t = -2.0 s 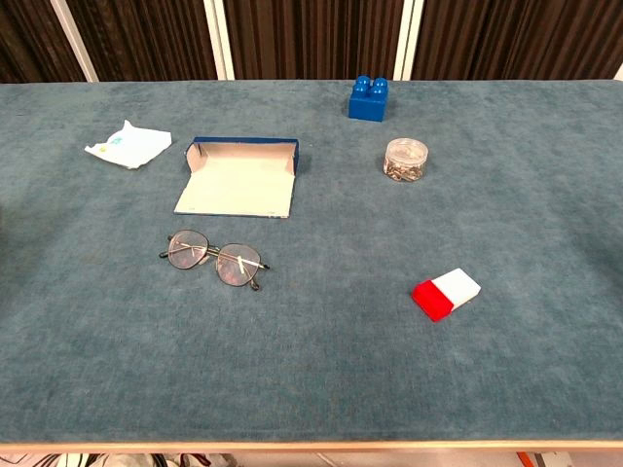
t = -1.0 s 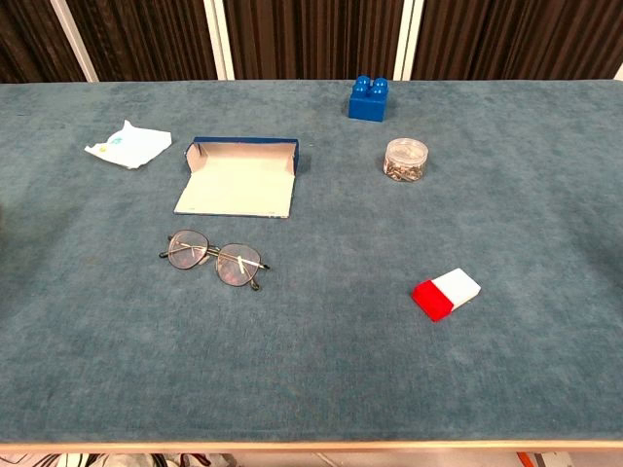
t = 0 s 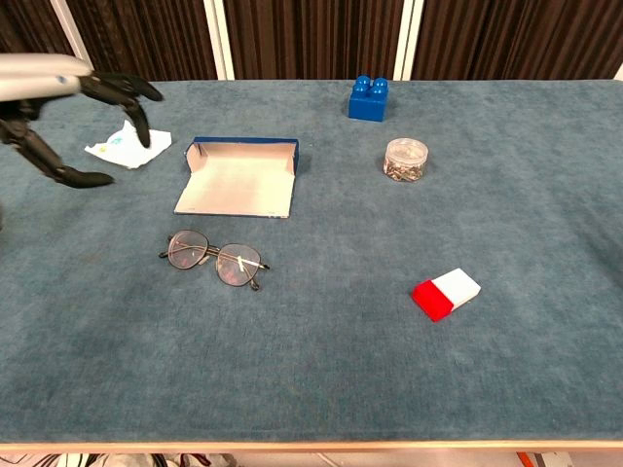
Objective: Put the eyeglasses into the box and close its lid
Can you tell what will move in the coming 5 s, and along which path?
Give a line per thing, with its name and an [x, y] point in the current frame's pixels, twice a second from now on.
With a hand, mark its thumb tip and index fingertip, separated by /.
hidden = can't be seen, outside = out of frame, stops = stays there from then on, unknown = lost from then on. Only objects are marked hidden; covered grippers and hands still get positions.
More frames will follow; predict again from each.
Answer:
wire-frame eyeglasses: [214, 259] [214, 259] [214, 259] [214, 259] [214, 259] [213, 257] [212, 252] [211, 210] [222, 167] [226, 173] [235, 170]
left robot hand: [112, 180]/[147, 146] [178, 221]/[197, 199] [195, 245]/[212, 227] [206, 259]/[221, 241] [212, 256]/[224, 245] [211, 254]/[218, 246] [213, 246]/[216, 242] [206, 204]/[211, 200] [217, 162]/[220, 158] [225, 167]/[227, 162] [234, 166]/[237, 161]

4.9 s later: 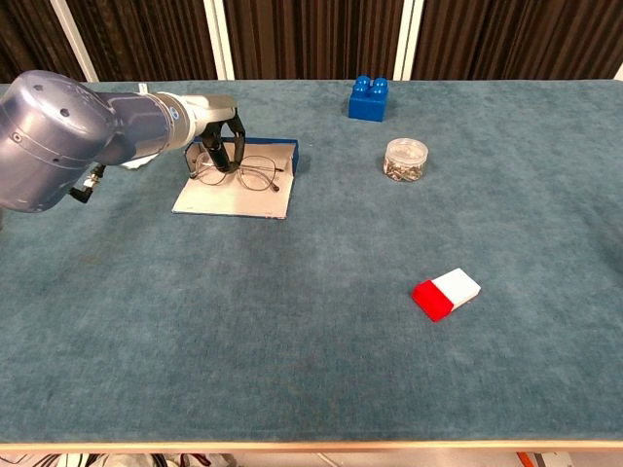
left robot hand: [235, 167]/[237, 162] [232, 162]/[235, 158] [241, 166]/[246, 158] [235, 145]/[247, 122] [219, 167]/[241, 123] [218, 203]/[242, 155] [214, 211]/[237, 165] [216, 213]/[236, 168] [220, 215]/[240, 169] [220, 210]/[239, 165] [227, 206]/[244, 161]

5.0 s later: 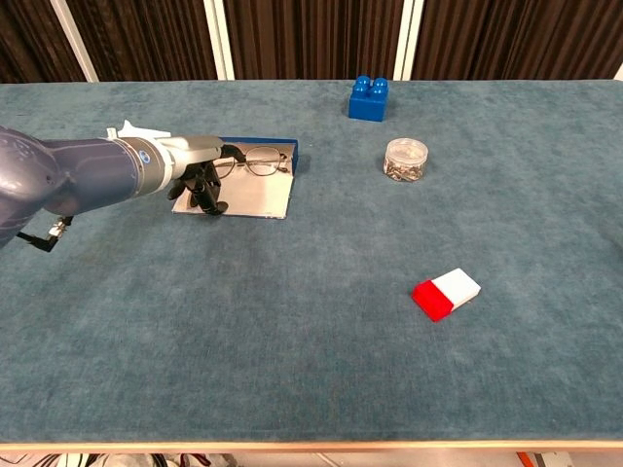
wire-frame eyeglasses: [241, 161] [249, 158] [252, 157] [252, 157] [252, 157] [252, 157] [252, 157] [252, 157] [252, 157] [253, 153] [254, 147]
blue glasses box with lid: [238, 177] [238, 177] [238, 177] [238, 177] [238, 177] [238, 177] [238, 177] [239, 177] [239, 176] [240, 170] [242, 157]
left robot hand: [227, 206]/[244, 161] [235, 200]/[252, 156] [238, 198]/[255, 155] [234, 189]/[253, 137] [212, 214]/[245, 142] [212, 225]/[247, 155] [219, 231]/[252, 167] [227, 227]/[255, 174] [233, 220]/[259, 175] [233, 211]/[260, 171] [231, 196]/[257, 165]

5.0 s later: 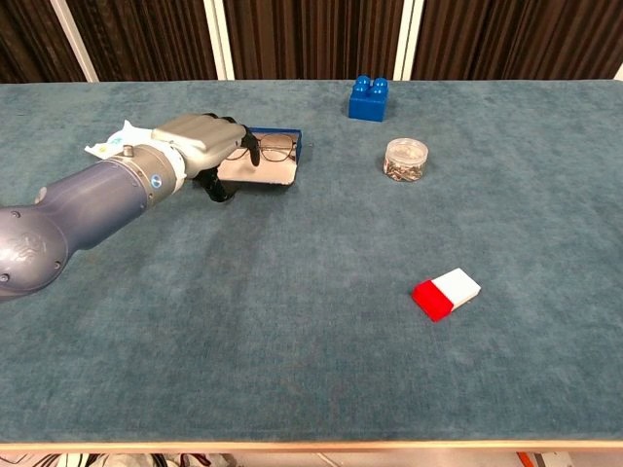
wire-frame eyeglasses: [254, 147] [254, 147] [254, 147] [254, 147] [254, 147] [250, 155] [228, 171] [228, 172] [235, 173] [235, 173] hidden
blue glasses box with lid: [242, 157] [243, 154] [243, 154] [243, 154] [242, 154] [238, 160] [218, 169] [219, 165] [226, 166] stops
left robot hand: [231, 196]/[257, 165] [232, 168]/[248, 149] [235, 163]/[244, 151] [235, 163]/[238, 152] [233, 164]/[234, 155] [220, 162]/[222, 152] [191, 155]/[194, 145] [204, 143]/[207, 133] [215, 143]/[219, 134] [222, 147]/[230, 128] [226, 147]/[250, 93]

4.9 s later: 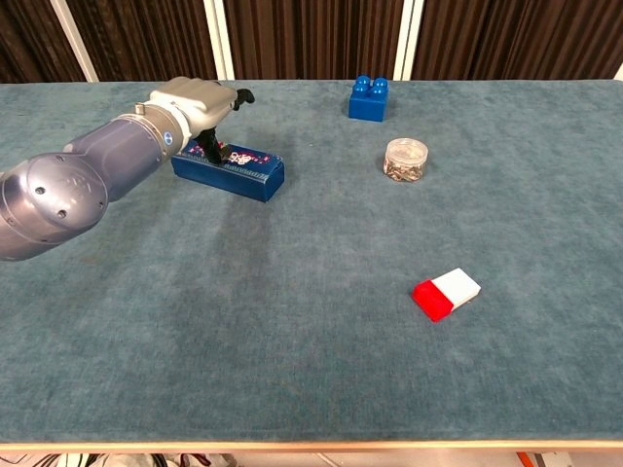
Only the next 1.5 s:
left robot hand: [229, 153]/[252, 101] [217, 124]/[242, 62] [83, 99]/[113, 21] outside

